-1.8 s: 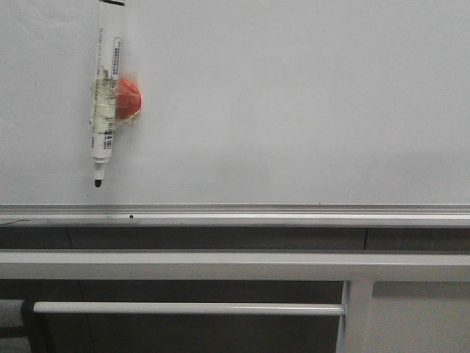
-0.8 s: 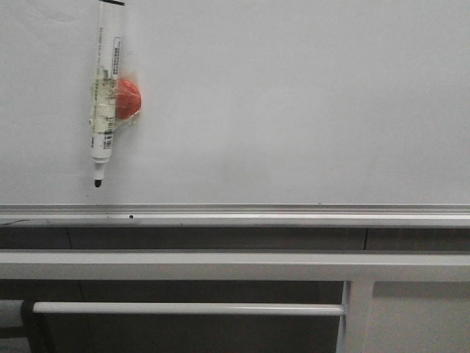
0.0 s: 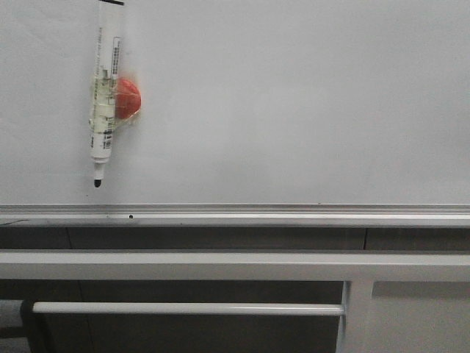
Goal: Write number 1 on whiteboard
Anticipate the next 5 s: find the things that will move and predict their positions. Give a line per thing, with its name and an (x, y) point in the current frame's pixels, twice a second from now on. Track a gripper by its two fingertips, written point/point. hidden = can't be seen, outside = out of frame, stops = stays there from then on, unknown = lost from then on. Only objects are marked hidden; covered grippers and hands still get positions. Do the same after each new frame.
white marker with taped red magnet: (108, 89) (108, 89) (108, 89) (109, 89) (109, 89) (111, 89) (112, 89) (112, 89) (112, 89) (112, 89) (107, 110)
left gripper: outside outside outside outside outside outside outside (52, 144)/(4, 136) (77, 150)/(28, 140) (119, 160)/(68, 147) (117, 179)/(73, 165)

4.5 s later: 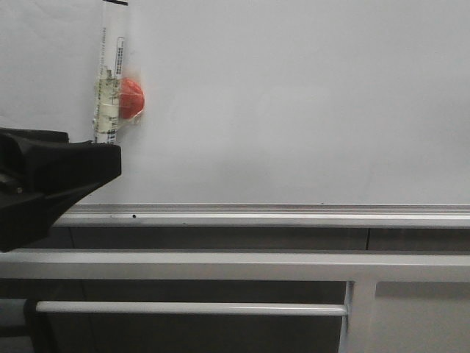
white marker with taped red magnet: (112, 89) (107, 110) (102, 130) (98, 151) (140, 205) (163, 244) (113, 221) (94, 194) (90, 184) (81, 189) (73, 195)
left gripper: (119, 160)/(68, 147) (117, 179)/(73, 165) (115, 197)/(79, 184) (112, 215)/(84, 202) (140, 278)/(118, 254) (148, 323)/(133, 289) (81, 294)/(68, 257) (53, 267)/(41, 230) (46, 258)/(34, 221) (38, 259)/(25, 222) (29, 260)/(16, 224)
right gripper: outside outside outside outside outside outside outside (469, 191)/(457, 132) (378, 237)/(374, 188) (228, 301)/(247, 250) (90, 316)/(166, 193)

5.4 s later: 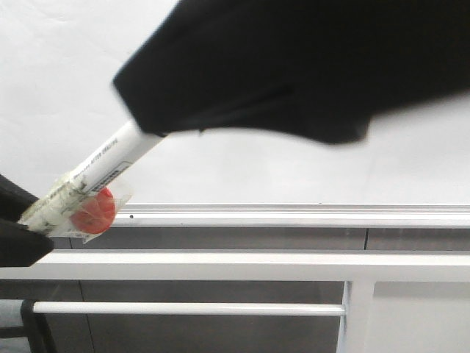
white marker with taped red magnet: (90, 181) (104, 166) (123, 141) (137, 116) (152, 130) (154, 124) (156, 119) (217, 128) (313, 81) (352, 22) (365, 15)
left gripper: (50, 248)/(38, 210) (68, 226)/(57, 188) (88, 194)/(78, 153) (106, 167)/(95, 125) (119, 178)/(111, 136) (120, 175)/(112, 131) (120, 173)/(114, 126) (56, 126)/(40, 47) outside outside outside
right gripper: (128, 106)/(173, 107) (127, 111)/(168, 110) (126, 116)/(169, 114) (125, 118)/(168, 114) (127, 116)/(175, 111) (144, 100)/(186, 98) (162, 84)/(197, 85) (232, 98)/(260, 98) (362, 45)/(387, 50) (419, 0)/(440, 0) (428, 6)/(447, 7)

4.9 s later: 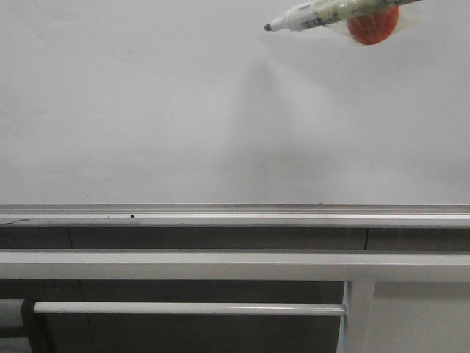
white marker with taped red magnet: (367, 4) (359, 58) (354, 129) (305, 228) (269, 227) (238, 181) (212, 145) (207, 146) (203, 147) (204, 142) (205, 136)
left gripper: outside outside outside outside outside outside (86, 162)/(85, 64) (114, 177)/(115, 80) (148, 194)/(150, 107) (159, 185)/(159, 119) (169, 175)/(167, 132)
right gripper: (433, 0)/(452, 0) (405, 32)/(427, 37) (398, 104)/(419, 103) (355, 199)/(373, 185) (309, 197)/(330, 183) (269, 145)/(294, 139) (235, 103)/(263, 104) (230, 101)/(258, 103) (225, 102)/(254, 104) (225, 98)/(254, 100) (225, 94)/(254, 96)

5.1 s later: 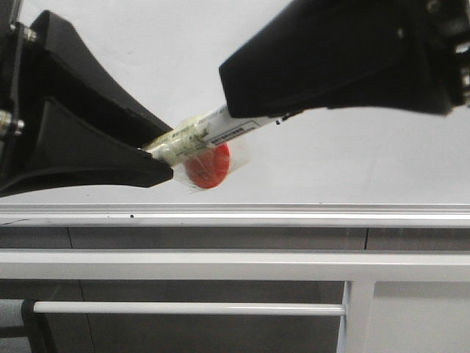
white marker with taped red magnet: (205, 135) (167, 105) (131, 74) (100, 48) (91, 69) (121, 122) (100, 101) (99, 98) (94, 86) (96, 79) (93, 89)
left gripper: (171, 174)/(169, 135) (140, 165)/(129, 129) (112, 148)/(93, 118) (95, 120)/(80, 96) (94, 167)/(102, 125) (167, 216)/(127, 169) (158, 154)/(79, 121) (164, 144)/(84, 123) (169, 119)/(92, 118) (168, 104)/(103, 99) (179, 117)/(114, 91)

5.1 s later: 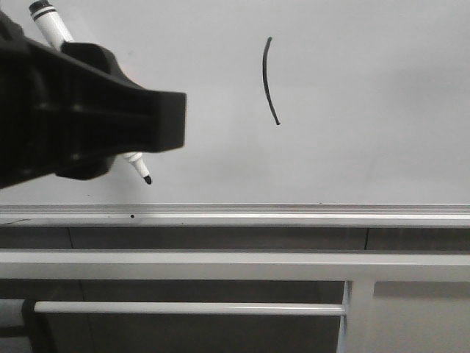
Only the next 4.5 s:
left gripper: (181, 121)/(116, 90) (45, 109)/(0, 88) (43, 96)/(0, 81) (43, 89)/(0, 73) outside outside outside outside outside outside

